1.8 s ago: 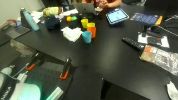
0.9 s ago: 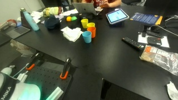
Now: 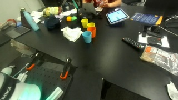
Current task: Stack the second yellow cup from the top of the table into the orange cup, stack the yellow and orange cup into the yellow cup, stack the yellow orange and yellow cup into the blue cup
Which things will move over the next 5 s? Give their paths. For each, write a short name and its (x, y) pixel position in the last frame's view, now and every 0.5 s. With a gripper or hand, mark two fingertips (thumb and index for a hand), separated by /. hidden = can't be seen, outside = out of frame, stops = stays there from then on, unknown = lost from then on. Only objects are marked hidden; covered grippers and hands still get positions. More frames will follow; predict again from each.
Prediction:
yellow cup: (91, 28) (91, 28) (91, 28) (91, 28) (91, 27) (91, 27) (90, 27) (89, 27) (87, 24) (85, 21) (88, 23)
human hand: (104, 3)/(101, 5) (103, 4)/(101, 6) (104, 8)/(108, 12) (104, 7)/(108, 8) (103, 6)/(106, 7) (100, 7)/(98, 10) (99, 7)/(98, 9) (99, 7)/(98, 8) outside outside outside
gripper: (77, 15)/(65, 13) (88, 21)/(78, 19) (91, 23)/(82, 22) (94, 24)/(86, 25) (96, 23)/(88, 24) (95, 25)/(87, 26) (94, 26)/(89, 27) (92, 26)/(92, 26) (93, 21)/(92, 21) (90, 18)/(90, 18) (92, 23)/(91, 23)

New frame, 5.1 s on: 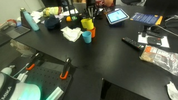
yellow cup: (89, 24) (91, 25) (91, 29) (92, 29) (92, 29) (90, 25) (88, 19) (86, 10) (83, 14) (84, 17) (84, 20)
orange cup: (91, 32) (91, 32) (92, 32) (92, 32) (93, 31) (91, 27) (89, 21) (87, 12) (84, 16) (84, 19) (85, 22)
gripper: (93, 22)/(93, 23) (95, 23)/(94, 23) (98, 26)/(93, 27) (101, 27)/(92, 29) (98, 29)/(95, 29) (95, 26)/(94, 26) (93, 18)/(92, 18) (90, 9)/(89, 9) (87, 13)/(87, 14) (87, 16)/(87, 16) (88, 13)/(84, 14)

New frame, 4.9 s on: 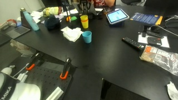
yellow cup: (84, 20) (84, 20) (84, 20) (83, 21) (84, 21) (84, 22) (87, 17) (88, 12) (89, 19) (91, 25) (88, 31)
orange cup: (85, 22) (85, 22) (85, 22) (84, 23) (84, 23) (84, 23) (87, 19) (88, 15) (90, 21) (92, 28) (90, 34)
yellow cup: (85, 23) (85, 23) (85, 23) (84, 24) (85, 24) (84, 25) (87, 21) (89, 17) (91, 24) (93, 30) (92, 37)
gripper: (88, 14)/(85, 15) (90, 14)/(83, 15) (90, 18)/(82, 19) (90, 22)/(84, 23) (89, 23)/(87, 23) (88, 23)/(87, 23) (91, 19)/(90, 19) (93, 14)/(92, 14) (94, 19)/(92, 19) (97, 27)/(96, 27) (95, 36)/(94, 35)

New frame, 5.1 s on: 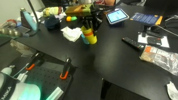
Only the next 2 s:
yellow cup: (88, 32) (84, 21) (78, 20) (79, 26) (80, 29)
orange cup: (90, 35) (86, 24) (80, 23) (81, 29) (81, 32)
yellow cup: (91, 38) (88, 27) (82, 26) (83, 31) (83, 34)
gripper: (95, 35)/(94, 35) (93, 23)/(91, 23) (85, 23)/(84, 23) (86, 28)/(85, 28) (86, 31)/(85, 31)

